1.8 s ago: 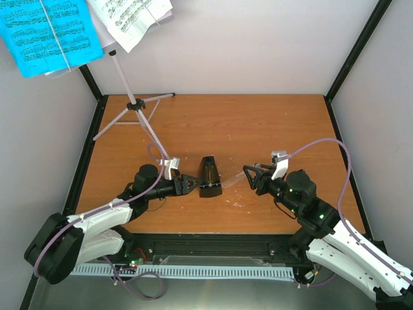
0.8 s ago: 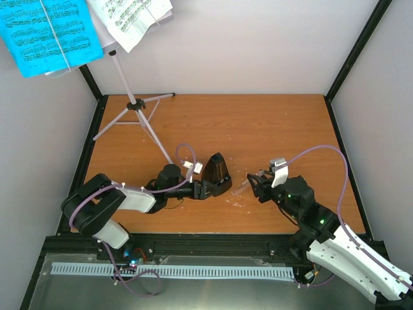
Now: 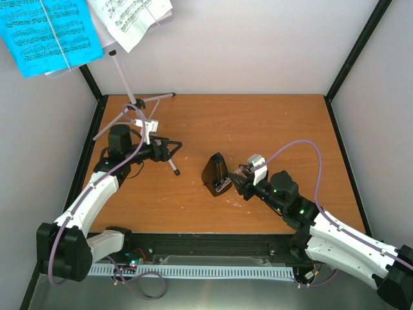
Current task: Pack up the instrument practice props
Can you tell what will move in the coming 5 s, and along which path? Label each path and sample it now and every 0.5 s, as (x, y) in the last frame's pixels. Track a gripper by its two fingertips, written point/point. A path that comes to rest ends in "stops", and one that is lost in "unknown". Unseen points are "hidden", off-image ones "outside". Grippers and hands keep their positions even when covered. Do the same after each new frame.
clear plastic metronome cover: (231, 179) (230, 178) (229, 177) (229, 176) (228, 176) (227, 176) (226, 176) (225, 175) stops
robot's left gripper: (169, 140)/(182, 144) (154, 135)/(172, 140) (156, 137)/(173, 142) stops
robot's right gripper: (230, 173)/(239, 166) (226, 173)/(236, 166) (224, 173)/(234, 166) (222, 172)/(232, 166) (223, 173)/(234, 166) (221, 173)/(232, 167) (220, 172)/(231, 166) (217, 171)/(228, 165) stops

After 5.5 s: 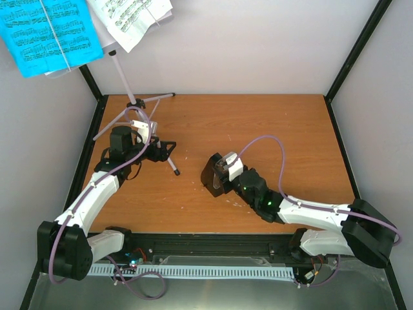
robot's left gripper: (158, 139)/(175, 144) (158, 139)/(175, 144) (158, 139)/(176, 144) (179, 138)/(194, 147) (208, 149)/(223, 161) (212, 155)/(227, 170) (213, 154)/(223, 164) (214, 154)/(222, 162) (209, 151)/(219, 157) (203, 155)/(224, 161) (197, 159)/(213, 167)
robot's right gripper: (214, 167)/(224, 161) (211, 168)/(223, 159) (215, 176)/(236, 160) (249, 154)/(274, 150) (254, 162)/(277, 163) (254, 163)/(276, 164) (254, 164)/(277, 165) (255, 163)/(278, 165) (257, 164)/(279, 166) (259, 164)/(281, 168) (249, 172)/(269, 176)

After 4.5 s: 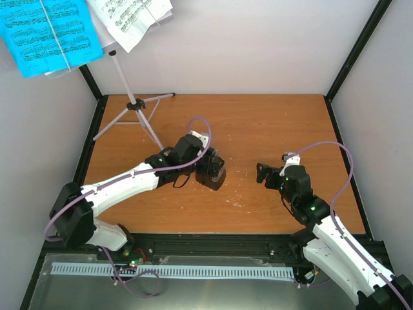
black metronome: (210, 170) (211, 170) (212, 170) (227, 178) (227, 178) (227, 178) (228, 178) (229, 178) (224, 177) stops
clear plastic metronome cover: (217, 167) (218, 167) (219, 167) (236, 170) (237, 170) (237, 170) (238, 170) (239, 170) (232, 168) stops
robot's left gripper: (202, 156)/(223, 162) (197, 158)/(212, 167) (205, 160)/(215, 172) (219, 175)/(227, 189) (212, 160)/(219, 177) (225, 159)/(229, 178) (227, 161)/(233, 178) (229, 162)/(233, 175) (221, 160)/(224, 170) stops
robot's right gripper: (259, 164)/(281, 168) (248, 172)/(268, 176) (248, 172)/(267, 176) (251, 173)/(270, 177) (248, 177)/(267, 177) (249, 176)/(268, 174) (254, 175)/(273, 174) (254, 175)/(274, 174) (240, 186)/(257, 181) (227, 195)/(245, 184) (222, 201)/(240, 187)

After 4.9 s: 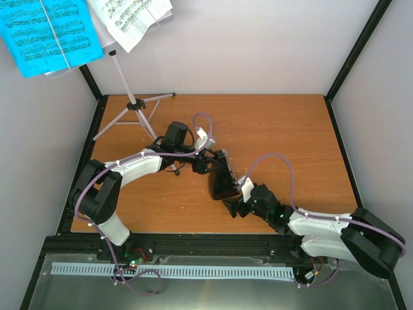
black metronome: (223, 176) (222, 176) (221, 175) (223, 176) (223, 178) (223, 178) (223, 178) (223, 178) (226, 189) (227, 191) (234, 173)
clear plastic metronome cover: (230, 167) (229, 166) (228, 165) (230, 167) (232, 170) (232, 172) (232, 172) (232, 172) (233, 185) (233, 188) (238, 170)
robot's left gripper: (219, 159)/(222, 168) (219, 159)/(222, 168) (219, 158)/(221, 167) (220, 159)/(223, 170) (218, 162)/(225, 179) (202, 147)/(212, 163) (159, 125)/(174, 134) (158, 131)/(174, 140) (157, 131)/(173, 140) (157, 132)/(173, 140) (154, 133)/(171, 140)
robot's right gripper: (223, 201)/(241, 187) (220, 198)/(237, 184) (225, 194)/(236, 186) (221, 192)/(240, 180) (231, 187)/(252, 177) (236, 170)/(256, 160) (223, 156)/(234, 144) (218, 164)/(223, 153) (224, 182)/(232, 170) (221, 182)/(234, 171) (227, 163)/(240, 158)

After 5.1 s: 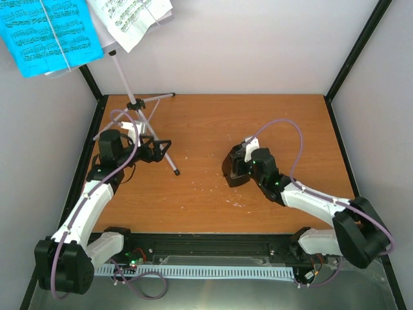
black metronome: (236, 166) (242, 146) stops
clear plastic metronome cover: (239, 163) (244, 143) stops
white tripod music stand: (119, 71) (119, 71) (119, 71) (119, 71) (120, 72) (120, 75) (138, 82) (193, 93) (235, 97) (288, 113) (295, 121)
blue sheet music: (49, 34) (49, 34) (49, 34) (49, 34) (49, 34) (48, 36) (71, 39) (152, 40) (237, 51) (360, 97) (364, 132)
white sheet music: (130, 19) (130, 19) (130, 19) (130, 19) (130, 20) (131, 22) (159, 29) (250, 43) (310, 63) (347, 138) (351, 170)
robot's left gripper: (153, 137)/(170, 142) (141, 142)/(157, 137) (142, 136)/(154, 129) (147, 131)/(155, 127) (155, 129)/(157, 128) (156, 133)/(158, 132) (164, 143)/(167, 142) (180, 150)/(188, 153) (167, 140)/(181, 144) (183, 136)/(193, 137) (190, 136)/(199, 139)
robot's right gripper: (230, 154)/(244, 150) (235, 134)/(254, 134) (237, 131)/(260, 130) (244, 135)/(267, 134) (249, 139)/(273, 138) (254, 141)/(278, 142) (262, 151)/(286, 154) (262, 156)/(285, 158) (242, 156)/(262, 148) (238, 109)/(246, 106) (244, 95)/(250, 92)

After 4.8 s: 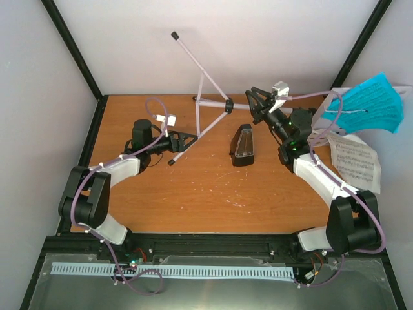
black metronome: (242, 146) (243, 150) (246, 168) stops
clear plastic metronome cover: (244, 143) (245, 147) (244, 165) stops
white tripod music stand: (294, 110) (297, 143) (281, 152) (281, 154) (281, 154) (281, 154) (281, 154) (278, 150) (270, 134) (259, 108) (249, 88)
blue sheet music: (367, 107) (358, 182) (326, 195) (328, 200) (328, 203) (329, 197) (329, 199) (331, 188) (337, 151) (337, 99) (331, 56)
white sheet music: (354, 163) (345, 184) (325, 180) stops
robot's left gripper: (189, 136)/(198, 138) (190, 135)/(199, 139) (197, 137)/(208, 144) (177, 137)/(191, 143) (160, 129)/(175, 136) (165, 126)/(177, 134) (152, 104)/(169, 114) (151, 105)/(170, 116) (151, 105)/(170, 116) (156, 111)/(173, 122) (167, 113)/(180, 125)
robot's right gripper: (246, 92)/(251, 89) (242, 101)/(249, 97) (241, 103)/(248, 99) (243, 110)/(259, 101) (281, 131)/(303, 138) (280, 155)/(286, 175) (283, 147)/(282, 167) (279, 144)/(278, 149) (269, 132)/(268, 135) (251, 100)/(252, 104) (230, 85)/(234, 86)

